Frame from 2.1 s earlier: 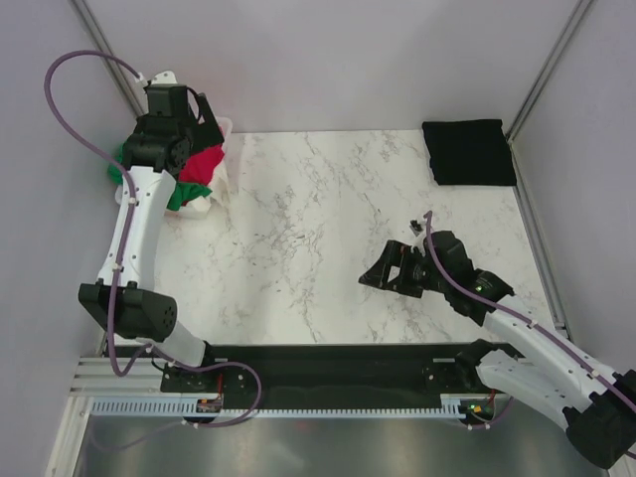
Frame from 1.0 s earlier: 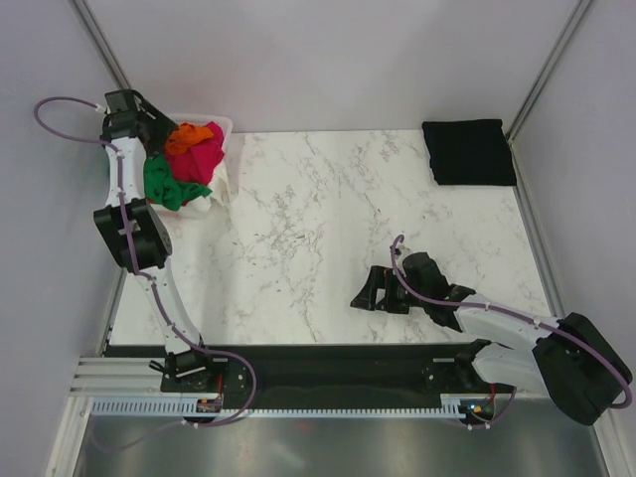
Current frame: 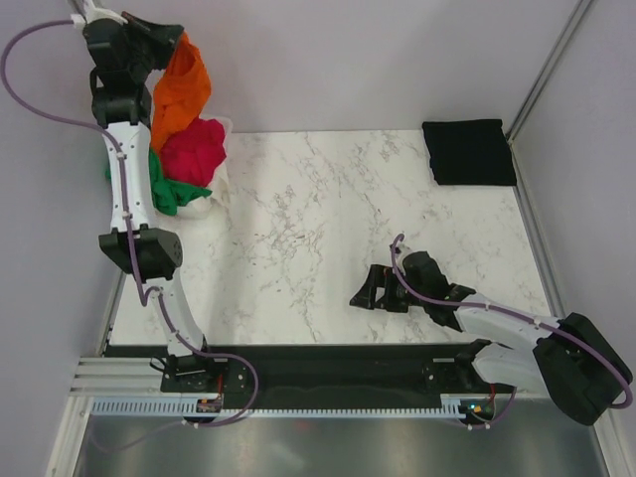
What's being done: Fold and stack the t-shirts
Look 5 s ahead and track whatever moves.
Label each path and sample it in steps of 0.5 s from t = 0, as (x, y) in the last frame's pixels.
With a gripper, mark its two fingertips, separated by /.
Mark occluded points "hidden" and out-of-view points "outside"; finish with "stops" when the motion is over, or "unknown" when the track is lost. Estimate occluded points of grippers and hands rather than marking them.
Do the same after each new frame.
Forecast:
orange t-shirt: (178, 91) (202, 91) (249, 154) (290, 206) (330, 256) (330, 256) (330, 256) (331, 256) (336, 255) (338, 256) (327, 236)
robot's left gripper: (179, 26)/(179, 26) outside (350, 110)/(352, 106) (335, 202)/(357, 194) (258, 261)/(282, 255) (240, 279)/(264, 273) (240, 277)/(263, 270) (236, 283)/(261, 275) (235, 293)/(258, 283) (250, 287)/(250, 286) (260, 154)/(260, 154)
robot's right gripper: (351, 302)/(373, 305) (356, 298)/(378, 299) (402, 249)/(429, 258) (394, 270)/(423, 279) (327, 264)/(355, 265) (318, 259)/(341, 256) (328, 253)/(329, 253) (357, 232)/(357, 232) (427, 271)/(427, 271) (433, 270)/(433, 270) (437, 268)/(437, 268)

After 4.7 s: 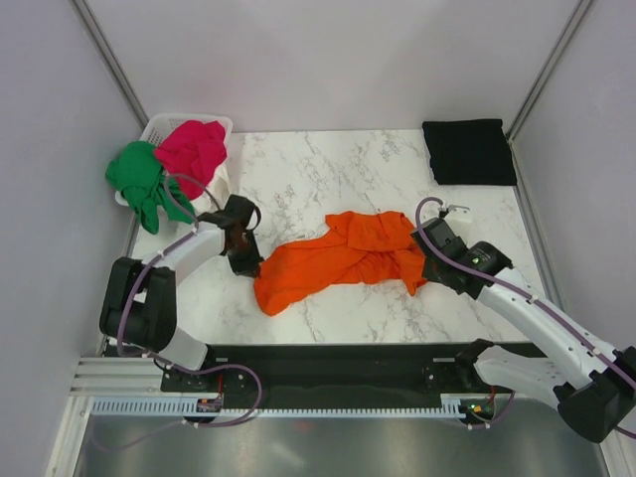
orange t-shirt: (341, 256) (317, 223) (325, 240) stops
robot's left gripper: (258, 275)/(258, 275) (258, 116)/(270, 110) (252, 207)/(272, 201) (237, 249)/(262, 239) (234, 242)/(250, 233) (234, 216)/(234, 216) (258, 169)/(270, 166) (256, 200)/(278, 196) (231, 230)/(252, 224) (234, 237)/(249, 229) (237, 238)/(249, 231)
robot's right gripper: (434, 270)/(434, 270) (437, 268)/(437, 268) (433, 269)/(433, 269) (422, 271)/(422, 271) (421, 277)/(421, 277) (421, 278)/(421, 278) (421, 278)/(421, 278) (417, 283)/(417, 283) (410, 281)/(410, 281) stops

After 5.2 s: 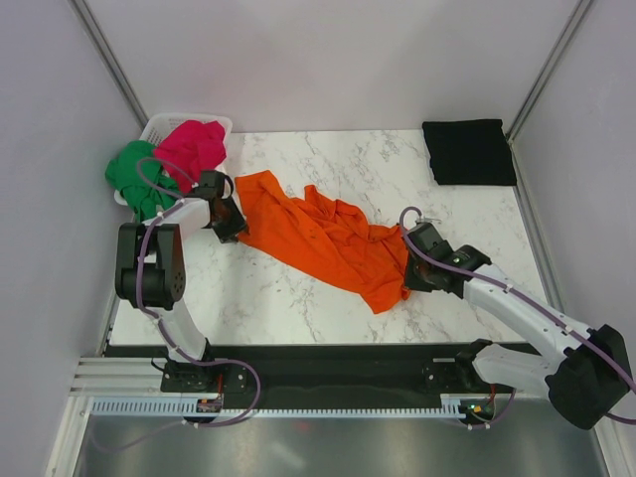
orange t-shirt: (324, 238) (324, 238) (332, 210) (326, 224) (329, 256) (328, 281) (322, 264) (323, 263) (340, 252) (346, 241) (346, 241)
robot's left gripper: (237, 239)/(247, 233) (244, 233)/(244, 233) (206, 151)/(206, 151) (137, 152)/(137, 152) (170, 146)/(170, 146) (224, 213)/(240, 202) (221, 238)/(237, 228) (232, 256)/(247, 248) (258, 226)/(271, 220) (253, 193)/(267, 188) (243, 283)/(261, 276)
robot's right gripper: (408, 284)/(408, 284) (409, 277)/(409, 277) (434, 189)/(434, 189) (617, 200)/(617, 200) (576, 140)/(576, 140) (400, 163)/(434, 163) (378, 220)/(409, 223) (357, 215)/(380, 225) (385, 192)/(403, 207) (377, 184)/(397, 200) (422, 223)/(451, 239)

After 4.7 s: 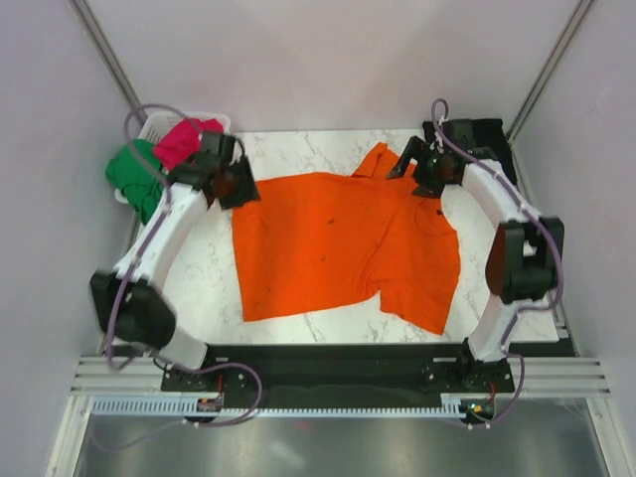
orange t-shirt: (346, 241) (346, 241) (346, 241) (346, 240) (346, 237) (346, 237) (343, 240) (342, 235) (342, 226) stops
robot's left gripper: (243, 203)/(259, 198) (241, 313)/(259, 305) (241, 321)/(256, 311) (250, 309)/(250, 309) (241, 287)/(241, 287) (244, 280)/(244, 280) (246, 287)/(246, 287) (242, 277)/(242, 277) (234, 253)/(234, 253) (225, 250)/(240, 240) (220, 272)/(236, 257)
robot's right gripper: (389, 178)/(412, 193) (424, 250)/(454, 268) (425, 267)/(454, 285) (427, 288)/(457, 306) (415, 317)/(436, 330) (421, 324)/(421, 324) (430, 306)/(430, 306) (433, 267)/(433, 267) (425, 219)/(425, 219) (403, 193)/(433, 200) (431, 246)/(456, 258)

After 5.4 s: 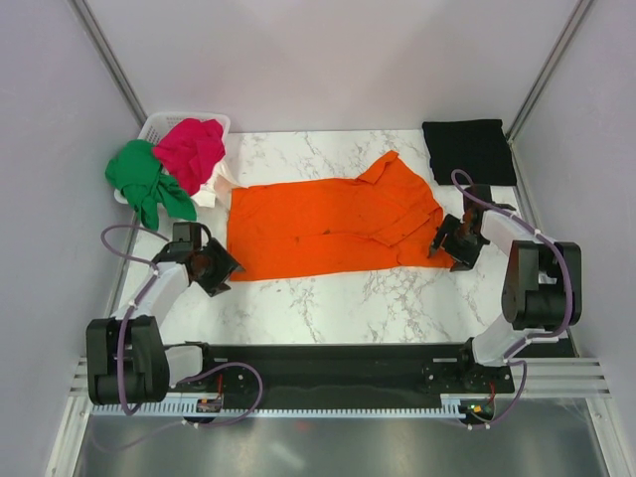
orange t-shirt: (342, 224) (343, 223) (346, 219) (347, 243) (348, 259) stops
robot's left gripper: (229, 285)/(243, 270) (239, 275)/(240, 273) (228, 239)/(228, 239) (235, 295)/(239, 288) (215, 266)/(226, 252) (199, 259)/(210, 250) (195, 262)/(206, 253) (196, 262)/(206, 253) (197, 262)/(207, 253) (206, 234)/(216, 226) (235, 216)/(245, 210)
robot's right gripper: (430, 256)/(450, 269) (436, 258)/(440, 261) (457, 231)/(457, 231) (439, 281)/(457, 301) (420, 225)/(441, 242) (401, 175)/(419, 184) (401, 177)/(414, 183) (404, 181)/(409, 183) (409, 185)/(409, 185) (410, 176)/(410, 176) (401, 170)/(401, 170)

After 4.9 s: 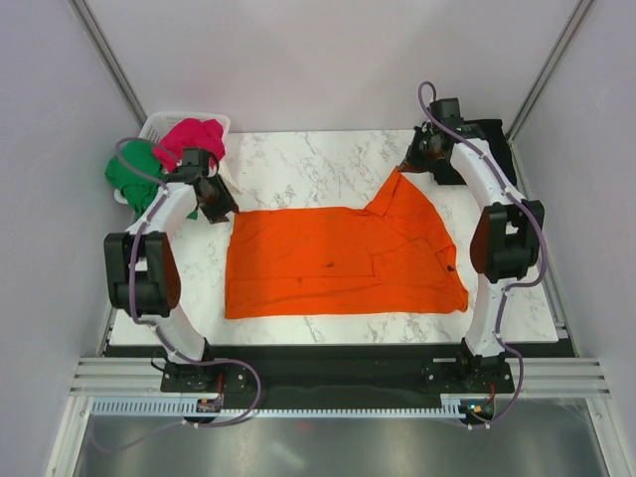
orange t-shirt: (348, 257) (347, 259) (344, 259) (340, 258) (333, 265) (332, 274) (333, 278) (333, 277) (332, 278) (331, 262) (338, 248)
robot's left gripper: (229, 218)/(239, 212) (236, 217)/(248, 212) (236, 213)/(244, 210) (243, 209)/(243, 209) (222, 215)/(222, 215) (216, 237)/(216, 237) (215, 265)/(220, 263) (210, 273)/(232, 265) (238, 276)/(258, 273) (254, 287)/(271, 284) (326, 311)/(342, 307)
robot's right gripper: (401, 169)/(401, 169) (401, 185)/(401, 185) (401, 197)/(401, 197) (402, 193)/(402, 193) (417, 212)/(417, 212) (425, 248)/(425, 248) (433, 274)/(434, 275) (418, 263)/(442, 276) (394, 264)/(418, 278) (375, 189)/(395, 202) (331, 154)/(348, 166)

